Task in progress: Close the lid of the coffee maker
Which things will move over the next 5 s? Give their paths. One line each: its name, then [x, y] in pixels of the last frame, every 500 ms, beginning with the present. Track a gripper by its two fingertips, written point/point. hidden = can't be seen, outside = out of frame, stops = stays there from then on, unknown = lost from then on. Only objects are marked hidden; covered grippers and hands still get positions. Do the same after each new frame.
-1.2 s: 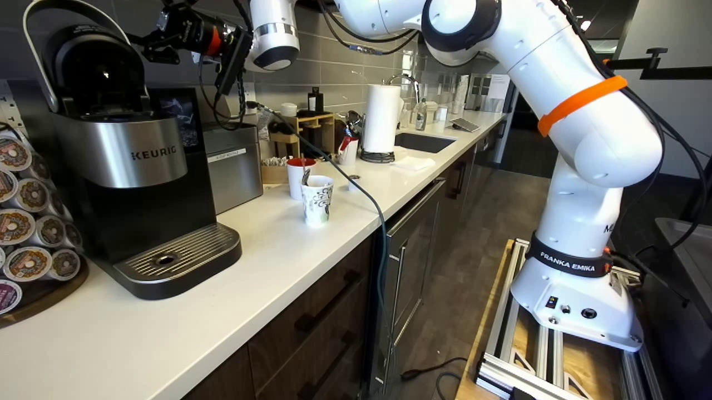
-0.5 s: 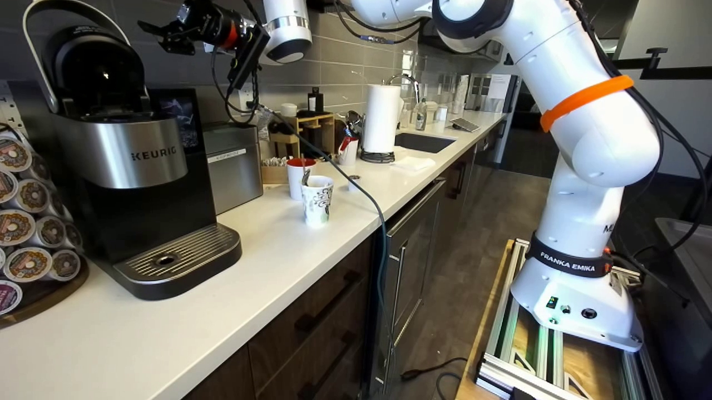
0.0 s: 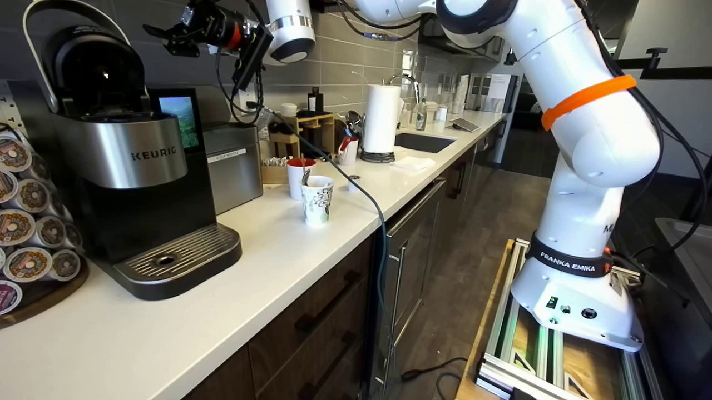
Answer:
gripper: [146, 28]/outside [169, 31]/outside [184, 46]/[215, 16] [203, 58]/[228, 17] [206, 55]/[227, 7] [184, 54]/[194, 6] [156, 41]/outside [126, 33]/outside [100, 33]/outside [92, 31]/outside [99, 24]/outside

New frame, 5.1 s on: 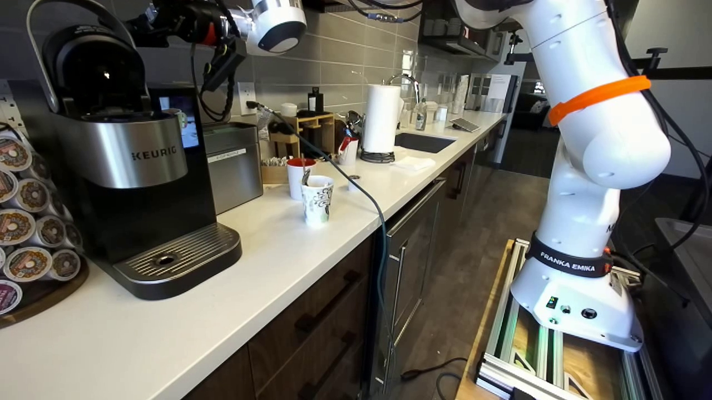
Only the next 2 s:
silver and black coffee maker lid: [91, 61] [99, 68] [107, 76] [111, 103] [111, 103]
gripper: [100, 23]/outside [102, 14]/outside [122, 43]/outside [149, 80]/[170, 27] [191, 41]/[204, 1]

